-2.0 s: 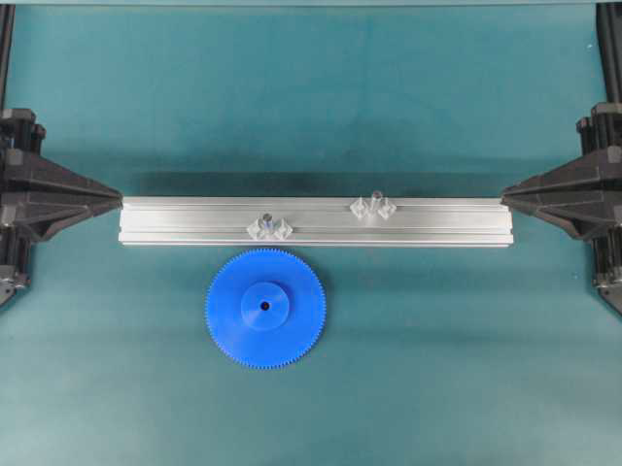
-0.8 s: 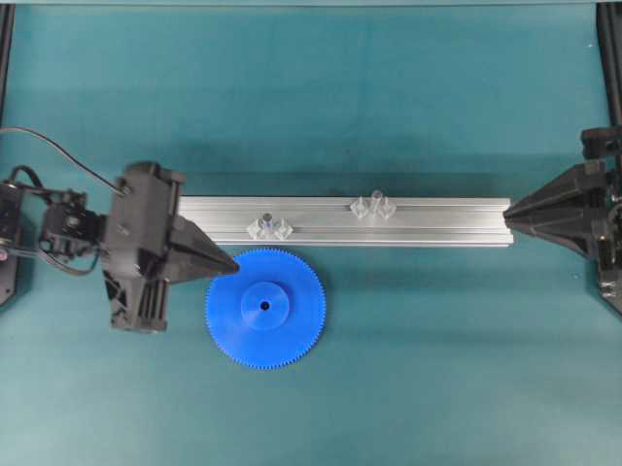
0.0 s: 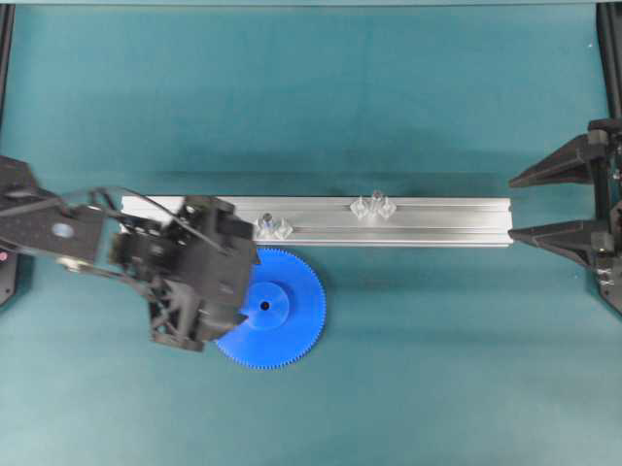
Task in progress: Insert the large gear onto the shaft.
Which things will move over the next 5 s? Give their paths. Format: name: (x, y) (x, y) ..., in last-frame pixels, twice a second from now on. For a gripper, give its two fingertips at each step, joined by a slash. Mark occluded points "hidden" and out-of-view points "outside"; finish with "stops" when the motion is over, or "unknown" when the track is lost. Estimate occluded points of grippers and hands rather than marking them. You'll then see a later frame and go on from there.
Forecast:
large blue gear: (265, 308) (265, 308) (265, 308) (265, 308) (265, 308) (265, 308) (265, 309) (264, 309) (266, 308) (284, 304) (313, 267)
left gripper: (259, 260)/(249, 317) (266, 270)/(259, 333) (268, 273)/(261, 336) (269, 274)/(263, 336) (270, 278)/(263, 333) (269, 282)/(263, 330) (268, 283)/(262, 331) (267, 283)/(261, 331) (269, 283)/(263, 331) (287, 277)/(280, 327) (318, 238)/(309, 289)
right gripper: (508, 183)/(508, 233) (520, 183)/(520, 234) (525, 183)/(525, 234) (527, 187)/(528, 239) stops

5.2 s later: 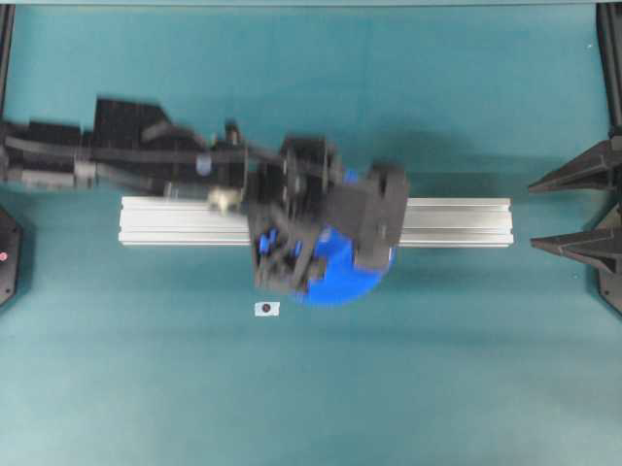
large blue gear: (328, 240) (363, 195) (377, 189) (386, 189) (388, 192) (385, 195) (381, 196) stops
left gripper: (333, 211)/(324, 262) (369, 166)/(358, 217) (384, 161)/(374, 211) (393, 161)/(384, 210) (394, 164)/(385, 213) (390, 167)/(381, 216) (388, 168)/(379, 217) stops

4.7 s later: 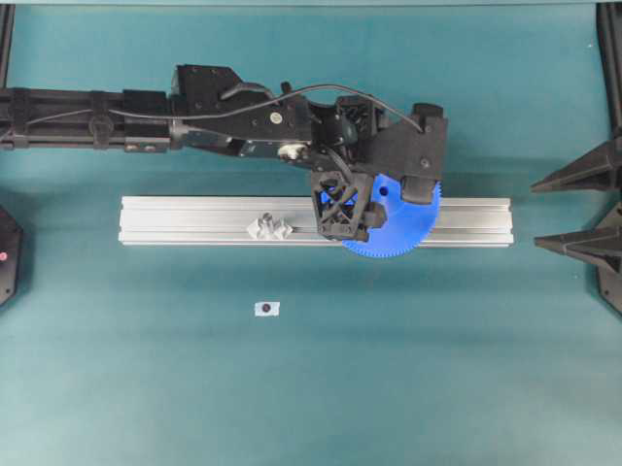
left gripper: (384, 167)/(378, 216) (383, 167)/(377, 216) (381, 165)/(375, 215) (379, 158)/(373, 208) (380, 165)/(374, 215) (384, 166)/(377, 215) (384, 165)/(377, 216) (384, 163)/(377, 214) (383, 164)/(376, 217) (383, 164)/(376, 221) (373, 163)/(366, 223)

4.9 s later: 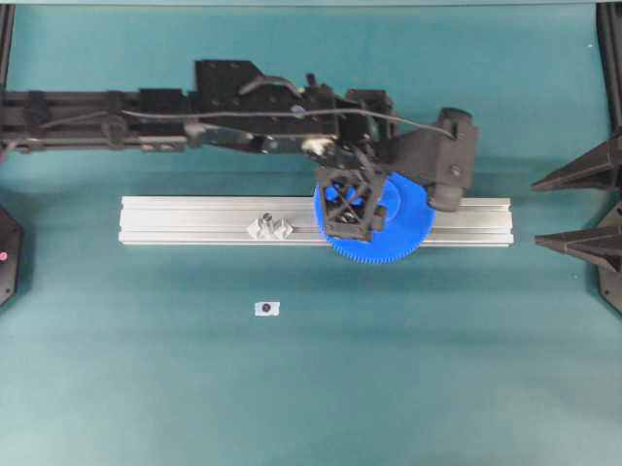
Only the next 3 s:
left gripper: (382, 165)/(375, 224) (336, 156)/(329, 216) (293, 147)/(287, 207) (238, 147)/(236, 207) (173, 148)/(171, 209) (135, 158)/(134, 217) (98, 169)/(98, 226)
right gripper: (531, 185)/(535, 240) (532, 188)/(536, 242) (537, 189)/(539, 242) (542, 192)/(545, 244) (542, 192)/(544, 243) (539, 194)/(541, 244) (536, 196)/(537, 244)

